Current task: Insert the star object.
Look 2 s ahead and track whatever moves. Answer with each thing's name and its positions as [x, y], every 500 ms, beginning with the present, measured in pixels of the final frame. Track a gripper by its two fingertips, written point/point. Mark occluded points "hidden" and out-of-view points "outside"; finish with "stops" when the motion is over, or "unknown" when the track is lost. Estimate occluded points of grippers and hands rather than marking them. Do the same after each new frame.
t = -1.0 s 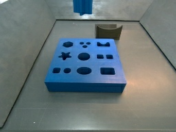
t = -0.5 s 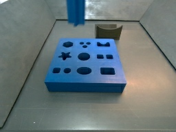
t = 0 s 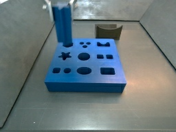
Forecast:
blue star peg: [64, 25] [63, 33] [63, 42] [65, 49] [65, 53]
robot gripper: [53, 21]/[72, 20] [54, 30]/[71, 28] [55, 39]/[71, 37] [57, 46]/[72, 45] [57, 50]/[72, 49]

